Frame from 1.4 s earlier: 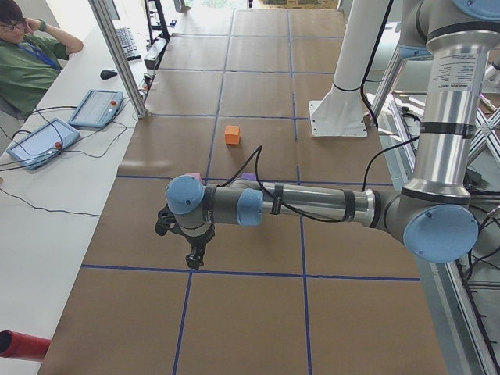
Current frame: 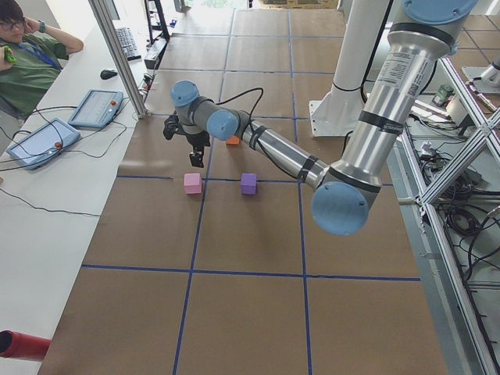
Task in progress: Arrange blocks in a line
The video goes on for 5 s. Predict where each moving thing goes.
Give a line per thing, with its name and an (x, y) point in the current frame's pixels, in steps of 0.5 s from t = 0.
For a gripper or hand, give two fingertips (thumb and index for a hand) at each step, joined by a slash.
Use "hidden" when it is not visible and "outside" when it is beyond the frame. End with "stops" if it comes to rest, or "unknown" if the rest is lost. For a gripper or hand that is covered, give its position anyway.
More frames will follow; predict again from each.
orange block: (232, 134) (232, 134) (232, 134) (232, 134) (231, 136) (228, 139) (226, 143) (219, 177) (220, 180) stops
black robot gripper: (197, 167)/(200, 162) (212, 148)/(214, 144) (225, 132)/(226, 127) (228, 138)/(229, 131) (229, 142)/(230, 135) (227, 145)/(228, 138) (226, 149)/(226, 142) (218, 184)/(220, 177) (207, 187)/(209, 180) (196, 190)/(198, 184) (187, 236)/(191, 230)
human hand on the left: (5, 48)/(9, 55) (13, 57)/(16, 64) (20, 64)/(23, 72) stops

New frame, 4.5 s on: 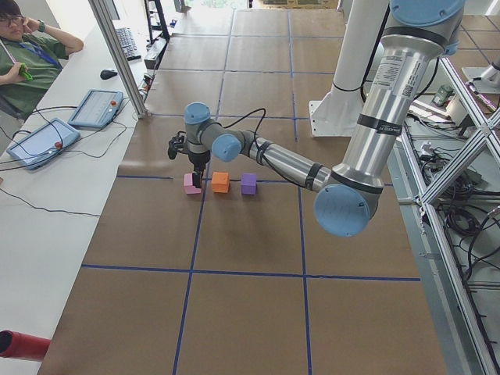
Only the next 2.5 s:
black robot gripper: (197, 187)/(198, 181) (187, 234)/(191, 228) (179, 276)/(185, 270) (181, 278)/(187, 272) (184, 280)/(189, 274) (185, 281)/(190, 275)

